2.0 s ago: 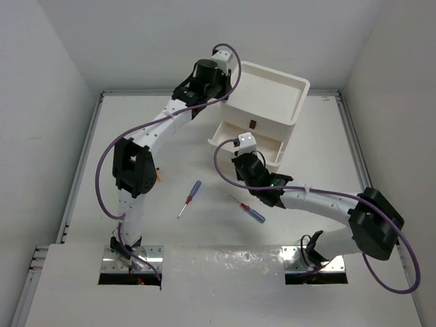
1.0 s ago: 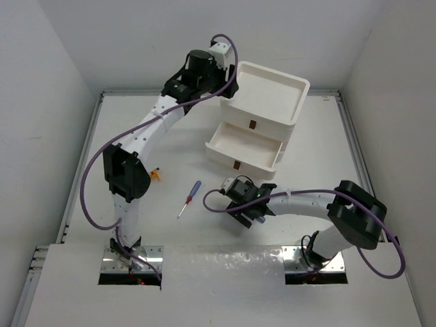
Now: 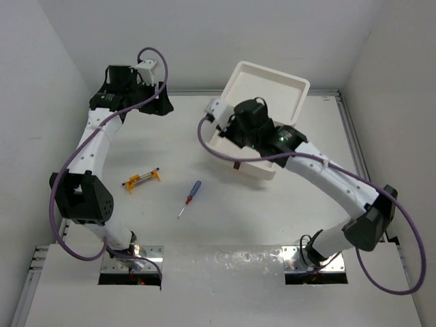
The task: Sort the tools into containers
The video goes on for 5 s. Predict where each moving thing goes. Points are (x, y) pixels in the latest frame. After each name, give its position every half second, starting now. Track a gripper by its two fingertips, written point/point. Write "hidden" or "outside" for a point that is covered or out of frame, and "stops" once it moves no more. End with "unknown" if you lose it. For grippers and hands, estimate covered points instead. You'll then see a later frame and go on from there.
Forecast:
blue and red screwdriver: hidden (249, 145) (239, 152) hidden hidden hidden hidden hidden hidden hidden hidden
blue and red screwdriver: (190, 198) (190, 198) (190, 198) (187, 196) (193, 179) hidden (240, 146) (241, 145) stops
robot's left gripper: (157, 104)/(172, 108) (179, 142)/(189, 148) (194, 177)/(203, 191) (191, 190)/(194, 196) (201, 181)/(202, 184) (243, 129)/(243, 133) (251, 118)/(255, 141) (222, 64)/(239, 77) (220, 77)/(237, 88) (225, 80)/(236, 86) (231, 82)/(235, 84)
robot's right gripper: (229, 133)/(230, 130) (250, 147)/(254, 140) (250, 148)/(261, 130) (258, 143)/(273, 126) (260, 137)/(278, 120) (279, 123)/(303, 113) (299, 122)/(328, 118) (297, 141)/(300, 141) (241, 171)/(261, 171) (232, 174)/(244, 174) (239, 165)/(244, 166)

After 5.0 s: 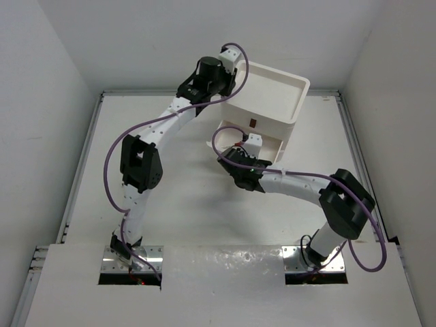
white middle drawer: (245, 148) (249, 139) (253, 135) (251, 136) (251, 136) (251, 136) (251, 136) (251, 136) stops
blue and red screwdriver: (243, 143) (248, 132) hidden hidden hidden hidden hidden hidden hidden hidden hidden
robot's right gripper: (239, 166)/(244, 167) (247, 151)/(247, 152) (254, 136)/(256, 137) (241, 139)/(257, 142) (235, 149)/(250, 152) (245, 148)/(255, 150) (247, 148)/(257, 150) (251, 152)/(261, 154) (242, 150)/(255, 151) (242, 146)/(251, 148) (247, 147)/(248, 147)

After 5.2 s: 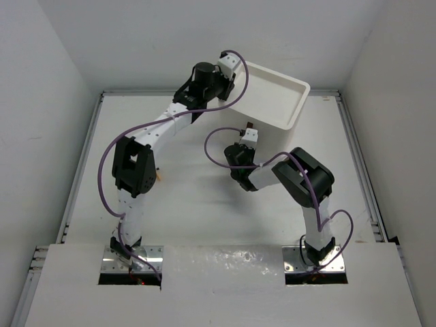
white bottom drawer: (247, 149) (245, 151) (241, 157) (237, 161) stops
orange and metal clamp tool: (142, 180) (142, 180) (142, 180) (142, 180) (142, 180) (142, 180) (142, 180) (143, 171) hidden (239, 151) hidden
robot's left gripper: (230, 83)/(234, 86) (230, 84)/(234, 87) (230, 85)/(234, 87) (227, 83)/(237, 89) (205, 77)/(225, 95) (138, 146)/(153, 166) (144, 169)/(150, 185) (149, 174)/(151, 179) (219, 138)/(219, 144) (243, 157)/(241, 162) (251, 148)/(242, 163)
robot's right gripper: (247, 147)/(248, 147) (242, 156)/(242, 156) (234, 166)/(234, 166) (216, 178)/(232, 173) (215, 188)/(235, 173) (238, 194)/(258, 180) (245, 201)/(266, 187) (247, 201)/(268, 188) (273, 187)/(300, 184) (289, 189)/(315, 191) (284, 191)/(310, 191)

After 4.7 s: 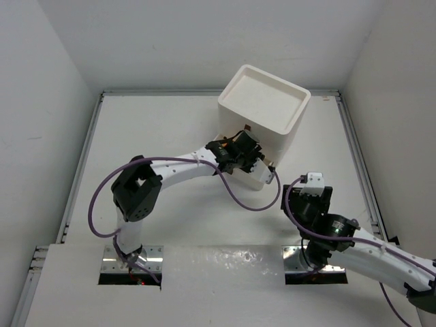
white bottom drawer: (238, 161) (238, 161) (238, 161) (238, 161) (238, 161) (238, 155) (240, 148) stops
robot's left gripper: (248, 150)/(245, 155) (252, 146)/(242, 163) (253, 124)/(253, 148) (206, 51)/(224, 63) (220, 71)/(236, 84) (231, 78)/(235, 81) (231, 78)/(234, 80) (233, 79)/(236, 81) (221, 70)/(240, 85) (188, 47)/(214, 64) (95, 145)/(122, 145)
robot's right gripper: (287, 192)/(314, 192) (284, 191)/(311, 191) (286, 184)/(314, 186) (266, 179)/(267, 179) (235, 181)/(235, 181) (235, 168)/(235, 168) (244, 158)/(244, 158) (253, 157)/(253, 157) (247, 163)/(266, 157) (283, 181)/(310, 181) (308, 179)/(336, 184)

